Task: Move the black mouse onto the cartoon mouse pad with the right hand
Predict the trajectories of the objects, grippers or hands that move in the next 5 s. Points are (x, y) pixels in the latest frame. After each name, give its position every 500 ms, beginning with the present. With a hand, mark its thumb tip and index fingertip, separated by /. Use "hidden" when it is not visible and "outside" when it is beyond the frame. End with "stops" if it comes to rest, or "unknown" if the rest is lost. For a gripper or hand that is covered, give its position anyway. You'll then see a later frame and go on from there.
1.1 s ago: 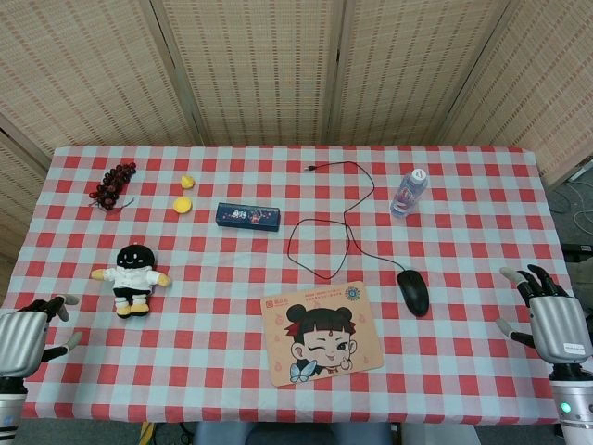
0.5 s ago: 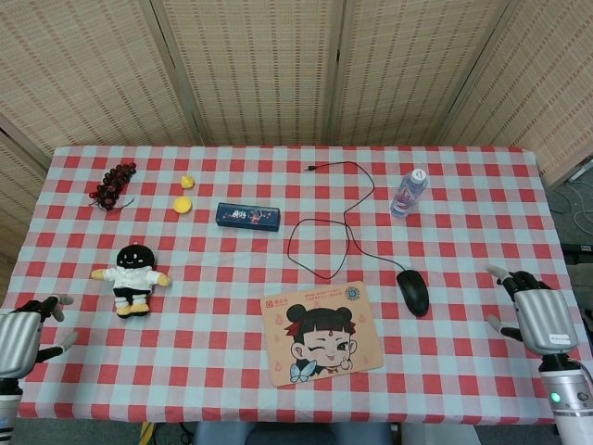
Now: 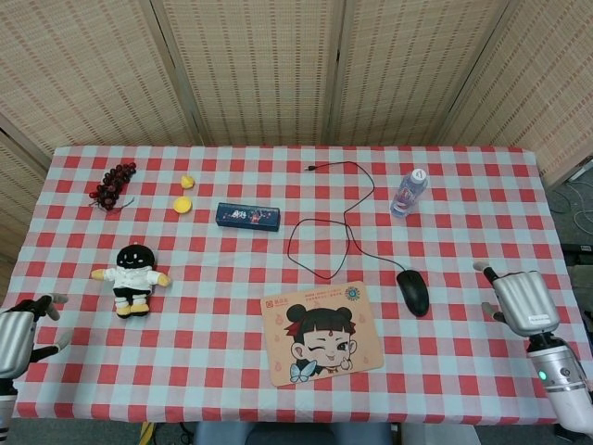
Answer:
black wired mouse: (413, 292) (413, 292) (413, 292) (413, 292) (413, 292) (405, 290) stops
left robot hand: (69, 335)/(67, 299) (69, 334)/(66, 299) (69, 334)/(67, 299) (69, 333)/(64, 299) (68, 333)/(63, 299) (66, 332)/(60, 298) (64, 331)/(58, 298) stops
right robot hand: (483, 304)/(475, 265) (473, 299)/(472, 281) (462, 295)/(465, 286) (445, 296)/(448, 287) (433, 299)/(436, 290) (418, 306)/(417, 293) (420, 319)/(407, 291) (424, 316)/(404, 281) (415, 302)/(396, 271) (411, 305)/(386, 279) (410, 307)/(385, 284)

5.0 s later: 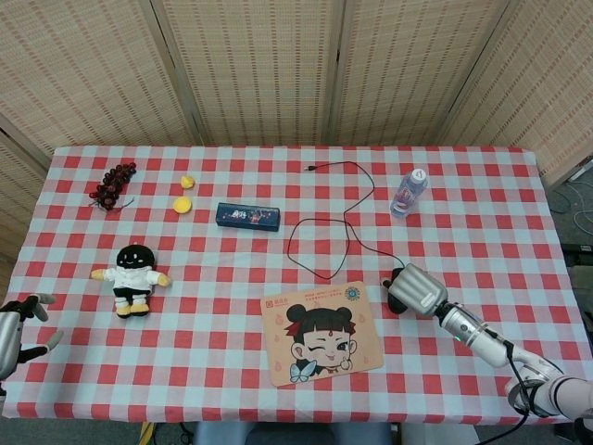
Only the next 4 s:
black wired mouse: (401, 290) (404, 291) (397, 292) (370, 303) (344, 317) (328, 326) stops
left robot hand: (61, 332)/(55, 299) (61, 332)/(54, 299) (58, 331)/(51, 299) (51, 330)/(44, 298) (44, 328)/(35, 296) (38, 326)/(27, 295) (36, 326)/(24, 295) (41, 327)/(31, 296) (48, 329)/(41, 297)
right robot hand: (410, 307)/(385, 284) (410, 306)/(385, 283) (403, 307)/(380, 285) (376, 321)/(352, 301) (349, 338)/(325, 322) (336, 348)/(312, 334) (335, 349)/(305, 332) (367, 336)/(332, 308) (414, 317)/(385, 281)

